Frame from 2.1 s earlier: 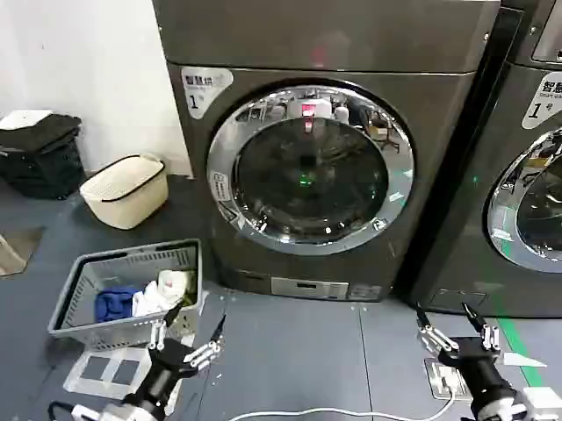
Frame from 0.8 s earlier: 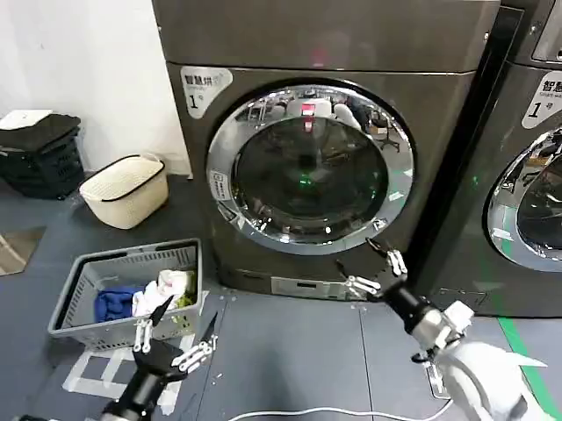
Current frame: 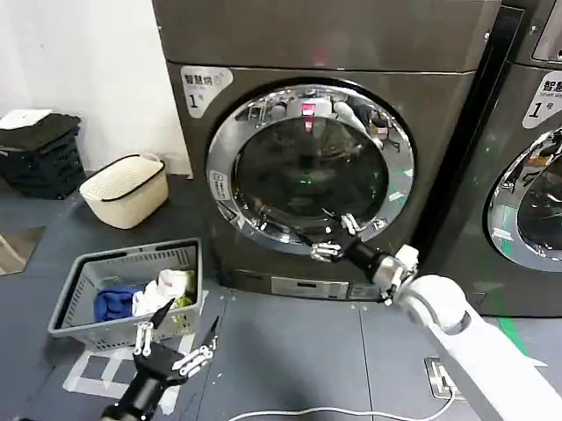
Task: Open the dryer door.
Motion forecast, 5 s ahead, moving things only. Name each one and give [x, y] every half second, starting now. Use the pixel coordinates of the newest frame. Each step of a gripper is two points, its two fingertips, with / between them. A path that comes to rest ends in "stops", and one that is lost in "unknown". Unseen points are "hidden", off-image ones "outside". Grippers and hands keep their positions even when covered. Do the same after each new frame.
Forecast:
round chrome and glass dryer door: [310, 169] [310, 169] [310, 169] [310, 169] [310, 170] [309, 171] [308, 172] [308, 182] [307, 194] [314, 209] [327, 227]
left gripper: [175, 297]/[218, 316] [174, 298]/[218, 316] [173, 298]/[218, 316] [171, 297]/[216, 314] [170, 297]/[214, 314] [168, 297]/[213, 314] [167, 297]/[212, 314] [160, 289]/[202, 310] [152, 279]/[190, 305] [155, 266]/[189, 294] [165, 252]/[196, 278]
right gripper: [294, 231]/[321, 209] [276, 222]/[300, 197] [254, 215]/[277, 189] [239, 212]/[262, 188] [227, 212]/[250, 186] [216, 213]/[239, 184] [206, 214]/[229, 183] [209, 238]/[228, 202] [217, 269]/[229, 227] [241, 307]/[245, 254] [277, 352]/[270, 283]

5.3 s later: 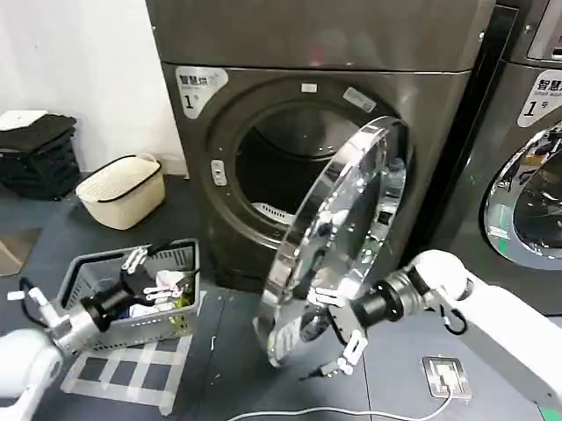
round chrome and glass dryer door: [335, 237] [338, 239] [342, 242] [349, 246] [383, 263] [434, 271] [486, 269] [511, 253] [510, 250] stops
left gripper: [171, 243]/[199, 269] [215, 243]/[237, 275] [259, 243]/[275, 281] [300, 237]/[313, 278] [344, 231]/[359, 275] [391, 230]/[411, 274] [440, 232]/[464, 274] [479, 228]/[508, 269] [507, 234]/[539, 280] [445, 239]/[473, 286] [333, 249]/[356, 285]
right gripper: [299, 379]/[285, 300] [348, 376]/[338, 305] [398, 373]/[390, 310] [468, 363]/[487, 312] outside outside outside outside outside outside outside

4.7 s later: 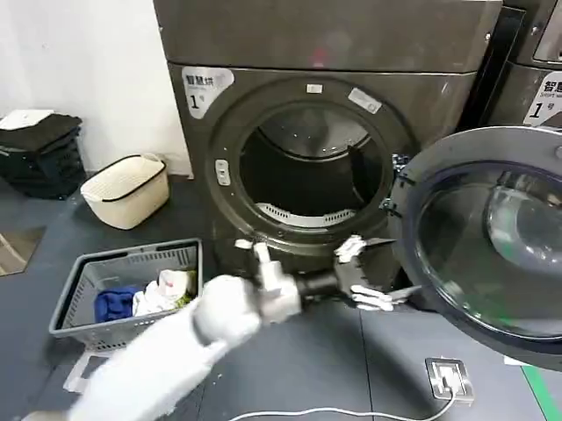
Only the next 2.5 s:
left gripper: [396, 240]/[421, 287] [291, 255]/[312, 284] [185, 270]/[202, 282] [150, 269]/[165, 274] [160, 260]/[175, 262] [171, 250]/[186, 250]

